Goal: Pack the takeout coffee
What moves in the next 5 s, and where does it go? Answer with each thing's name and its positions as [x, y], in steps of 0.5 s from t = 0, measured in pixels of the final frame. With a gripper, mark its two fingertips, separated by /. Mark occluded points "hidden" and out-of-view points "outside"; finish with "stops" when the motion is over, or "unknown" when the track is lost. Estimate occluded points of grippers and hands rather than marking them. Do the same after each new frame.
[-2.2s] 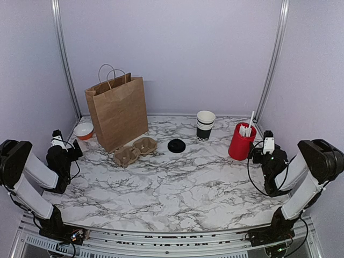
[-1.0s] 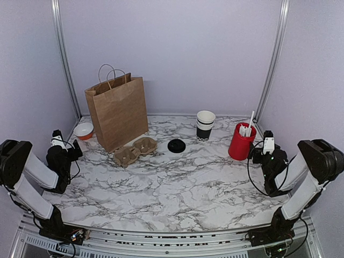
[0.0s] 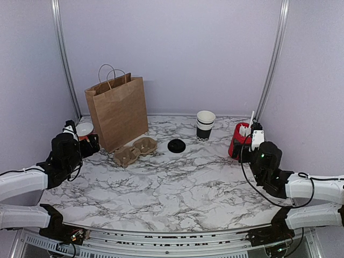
robot's left gripper: [79, 143]/[97, 135] [82, 152]/[99, 144] [91, 146]/[109, 139] [68, 109]/[86, 98] [74, 112]/[92, 101] [93, 145]/[110, 137] [94, 141]/[111, 134] [95, 140]/[112, 133] stops
robot's right gripper: [235, 139]/[256, 139] [226, 152]/[246, 154] [213, 148]/[233, 149] [210, 148]/[231, 148] [203, 115]/[224, 115] [194, 113]/[208, 111] [195, 117]/[203, 115] [197, 117]/[202, 116] [198, 117]/[201, 116] [198, 118]/[200, 118] [201, 118]/[201, 118]

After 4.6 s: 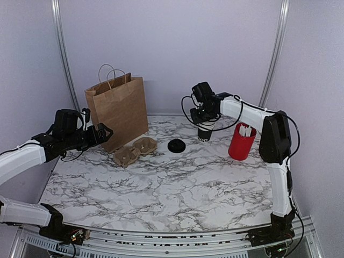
black paper coffee cup: [206, 124] [209, 124] [207, 124] [205, 124] [206, 115] [205, 117] [198, 154] [188, 183] [171, 185] stops
robot's left gripper: [96, 139]/[112, 132] [97, 139]/[113, 132] [98, 139]/[113, 132] [98, 139]/[113, 132] [99, 139]/[114, 131] [109, 147]/[123, 139] [113, 152]/[130, 146] [106, 149]/[124, 141] [103, 144]/[121, 137] [105, 142]/[123, 134] [105, 139]/[123, 132]
robot's right gripper: [199, 118]/[199, 118] [201, 118]/[201, 118] [199, 115]/[199, 115] [197, 117]/[198, 117] [200, 107]/[200, 107] [197, 108]/[197, 108] [190, 152]/[190, 152] [181, 177]/[181, 177] [163, 187]/[163, 187] [150, 184]/[160, 175] [155, 146]/[174, 137]

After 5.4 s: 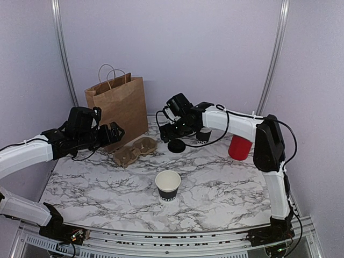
black plastic lid: [176, 146] [176, 146] [176, 146] [178, 147] [178, 141] [172, 150] [167, 162] [166, 169] [166, 173] [167, 178] [167, 179]
robot's left gripper: [106, 139]/[124, 132] [105, 139]/[123, 131] [105, 140]/[123, 132] [106, 141]/[123, 134] [108, 143]/[125, 135] [114, 155]/[129, 146] [119, 159]/[133, 149] [125, 158]/[140, 149] [131, 159]/[146, 151] [130, 162]/[146, 155] [130, 163]/[146, 156]
robot's right gripper: [163, 138]/[179, 132] [167, 138]/[183, 134] [169, 141]/[183, 137] [173, 146]/[184, 144] [174, 141]/[186, 138] [168, 147]/[182, 142] [158, 164]/[173, 156] [158, 170]/[173, 162] [159, 176]/[173, 167] [159, 180]/[173, 171] [159, 181]/[174, 172]

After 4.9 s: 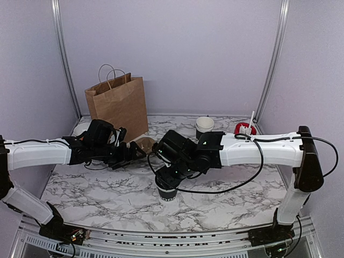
robot's left gripper: [130, 162]/[146, 155] [130, 164]/[146, 157] [130, 165]/[146, 159] [132, 166]/[148, 160] [138, 176]/[151, 171] [139, 177]/[151, 173] [145, 182]/[155, 179] [150, 181]/[159, 179] [152, 179]/[161, 176] [152, 179]/[161, 176] [156, 179]/[164, 176]

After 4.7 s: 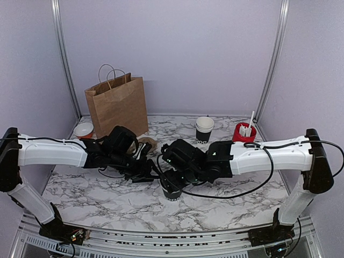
robot's left gripper: [154, 180]/[162, 177] [157, 179]/[164, 176] [158, 178]/[164, 176] [154, 177]/[162, 175] [153, 183]/[160, 180] [156, 182]/[162, 180] [157, 183]/[162, 181] [159, 182]/[163, 180] [160, 180]/[164, 179] stops
robot's right gripper: [163, 182]/[180, 174] [163, 183]/[182, 173] [164, 183]/[185, 172] [168, 173]/[188, 166] [172, 167]/[189, 163] [171, 166]/[185, 163] [174, 171]/[187, 169] [173, 175]/[186, 171] [173, 176]/[187, 173] [176, 175]/[190, 172] [177, 175]/[191, 172]

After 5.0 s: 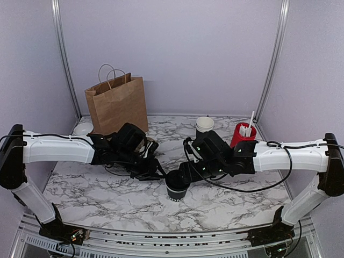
robot's left gripper: [160, 178]/[166, 177] [161, 180]/[167, 178] [164, 181]/[168, 180] [168, 179]/[170, 178] [168, 179]/[170, 178] [169, 180]/[172, 179] [169, 179]/[172, 177] [166, 178]/[170, 177] [166, 178]/[170, 177] [165, 178]/[170, 177] [164, 175]/[168, 174]
robot's right gripper: [177, 175]/[191, 172] [177, 175]/[191, 172] [177, 177]/[190, 174] [177, 177]/[190, 175] [177, 175]/[190, 172] [178, 174]/[193, 171] [176, 174]/[194, 169] [174, 181]/[192, 174] [174, 180]/[191, 173] [172, 180]/[189, 173] [173, 177]/[190, 171]

